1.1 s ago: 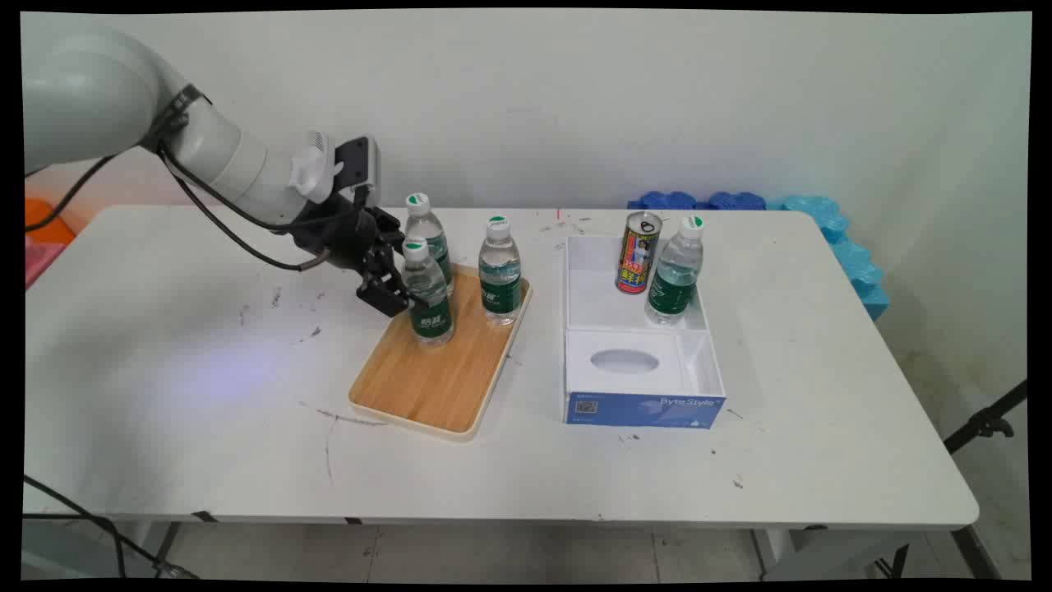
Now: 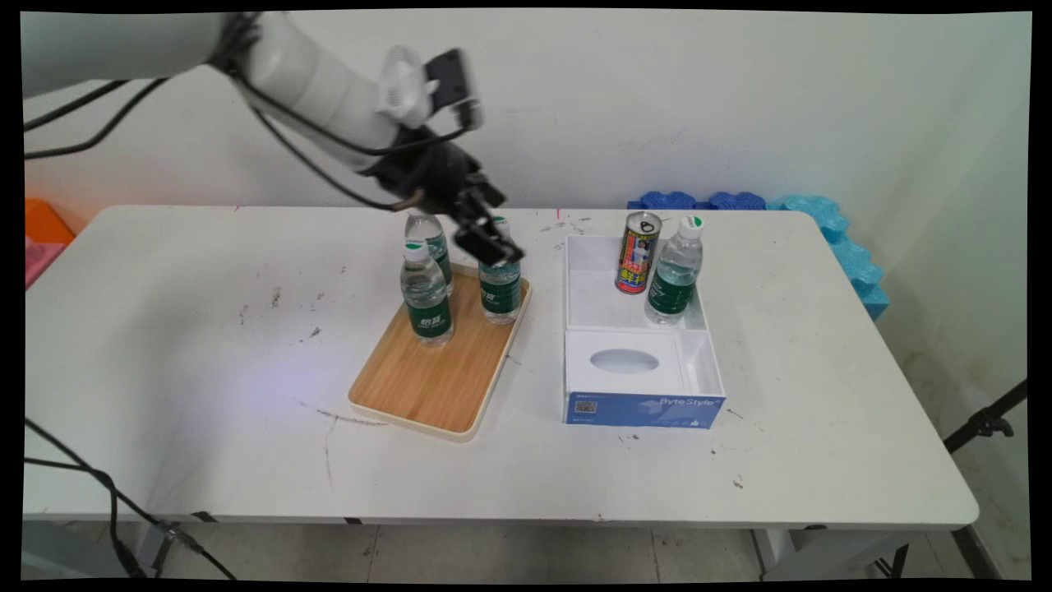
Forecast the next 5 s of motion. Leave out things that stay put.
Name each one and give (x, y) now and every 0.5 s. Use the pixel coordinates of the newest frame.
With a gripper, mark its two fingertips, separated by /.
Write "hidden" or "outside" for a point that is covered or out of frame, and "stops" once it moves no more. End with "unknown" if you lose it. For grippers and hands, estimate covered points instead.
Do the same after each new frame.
clear water bottle with green label: (676, 271) (676, 271) (676, 271) (676, 271) (677, 272) (683, 262) (667, 246) (630, 233) (555, 248) (486, 271) (444, 304)
black two-finger gripper: (516, 260)/(501, 201) (614, 264)/(593, 207) (674, 276)/(656, 224) (695, 285)/(677, 236) (703, 283)/(688, 246) (708, 270)/(695, 237) (689, 253)/(676, 219) (646, 238)/(635, 202) (566, 255)/(556, 214) (493, 280)/(487, 236) (450, 314)/(449, 268)

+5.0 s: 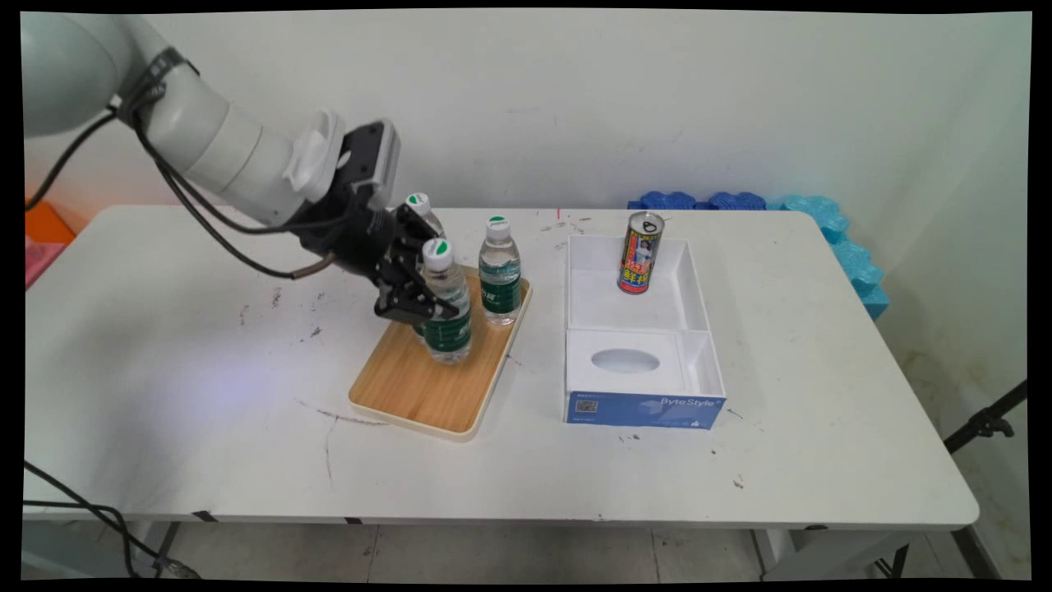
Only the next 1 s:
clear water bottle with green label: (444, 304) (451, 325) (457, 334)
black two-finger gripper: (450, 314)/(449, 268) (457, 337)/(456, 290) (459, 355)/(460, 296)

